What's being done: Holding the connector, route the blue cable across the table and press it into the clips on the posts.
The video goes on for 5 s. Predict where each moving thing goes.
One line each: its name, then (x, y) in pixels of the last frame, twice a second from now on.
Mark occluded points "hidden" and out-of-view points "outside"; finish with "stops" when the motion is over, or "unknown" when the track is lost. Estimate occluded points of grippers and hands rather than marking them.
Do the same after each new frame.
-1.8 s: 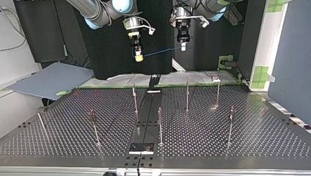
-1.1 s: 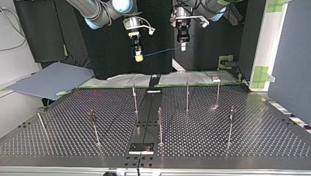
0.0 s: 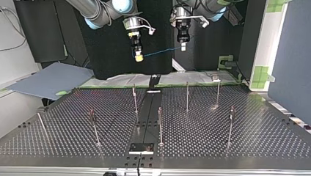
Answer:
blue cable: (171, 49) (171, 49) (171, 49) (171, 49) (171, 49) (171, 47) (171, 47) (173, 48) (176, 49) (183, 54) (189, 58)
robot's left gripper: (183, 50) (183, 50) (183, 50) (183, 50) (183, 50) (182, 49) (182, 48) (182, 48) (183, 52) (192, 54) (200, 61)
robot's right gripper: (140, 58) (140, 58) (140, 58) (140, 58) (140, 58) (140, 58) (142, 58) (142, 58) (146, 58) (152, 67) (159, 70)

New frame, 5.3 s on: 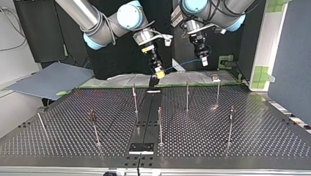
blue cable: (193, 60) (200, 69) (208, 74) (214, 82) (219, 90) (223, 99) (225, 103) (227, 107) (228, 108) (226, 113) (226, 115)
robot's left gripper: (205, 65) (216, 74) (230, 83) (239, 92) (244, 100) (248, 107) (252, 111) (256, 113) (257, 118) (257, 130) (253, 128)
robot's right gripper: (161, 73) (166, 80) (173, 83) (177, 89) (181, 97) (184, 108) (190, 116) (193, 118) (191, 116) (188, 119) (187, 120)

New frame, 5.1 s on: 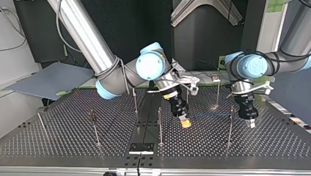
robot's left gripper: (252, 127) (253, 122) (249, 113) (243, 100) (244, 97) (232, 95) (226, 107) (220, 110) (219, 117) (218, 123) (219, 123)
robot's right gripper: (187, 120) (185, 119) (184, 117) (181, 117) (180, 117) (180, 118) (180, 118) (178, 118) (177, 119) stops

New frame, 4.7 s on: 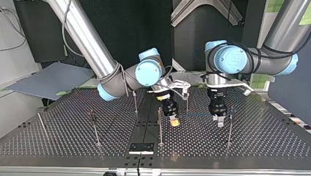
blue cable: (224, 114) (222, 109) (219, 105) (217, 100) (216, 98) (217, 97) (216, 93) (215, 89) (214, 85) stops
robot's left gripper: (219, 123) (219, 122) (216, 113) (211, 101) (210, 99) (212, 99) (210, 92) (206, 86) (201, 84) stops
robot's right gripper: (176, 119) (175, 119) (175, 116) (174, 111) (172, 106) (172, 105) (170, 102) (172, 94) (169, 87) (162, 78) (159, 84)

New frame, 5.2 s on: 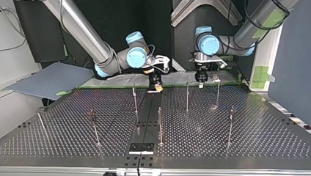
blue cable: (213, 86) (212, 91) (211, 96) (210, 98) (211, 97) (212, 96) (210, 95) (208, 94) stops
robot's left gripper: (201, 87) (201, 93) (201, 100) (203, 100) (202, 97) (204, 87) (193, 83) (177, 83) (174, 86) (173, 94) (172, 92)
robot's right gripper: (160, 86) (156, 90) (150, 95) (148, 96) stops

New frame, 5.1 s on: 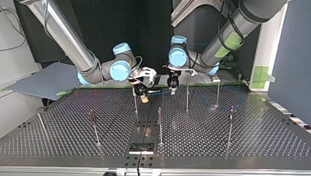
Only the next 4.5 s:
blue cable: (207, 96) (207, 96) (207, 97) (207, 98) (205, 100) (204, 102) (202, 105) (201, 110) (199, 113) (196, 113)
robot's left gripper: (172, 92) (171, 93) (172, 96) (174, 98) (177, 103) (181, 111) (175, 112) (177, 121) (178, 126) (180, 126)
robot's right gripper: (146, 97) (146, 97) (144, 100) (142, 100) (139, 104) (131, 109) (132, 109) (129, 111) (123, 115) (119, 117)

